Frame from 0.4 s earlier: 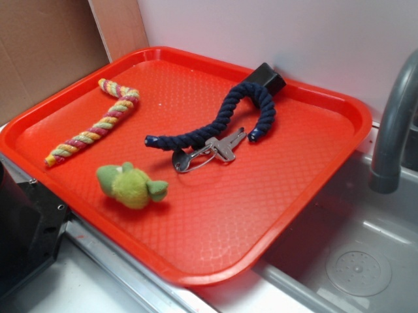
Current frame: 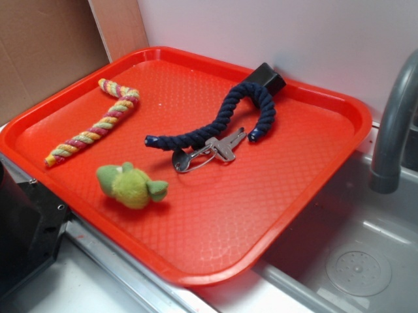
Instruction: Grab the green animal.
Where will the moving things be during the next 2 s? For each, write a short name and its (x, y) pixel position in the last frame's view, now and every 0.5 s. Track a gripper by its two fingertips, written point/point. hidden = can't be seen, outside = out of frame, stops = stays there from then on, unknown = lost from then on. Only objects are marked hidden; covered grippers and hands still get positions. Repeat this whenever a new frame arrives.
green plush animal: (131, 186) (131, 186) (131, 186) (122, 186) (96, 153)
robot's right gripper: outside (81, 53)/(93, 86) (117, 144)/(111, 184) (142, 184)/(137, 223) (125, 166)/(125, 190)

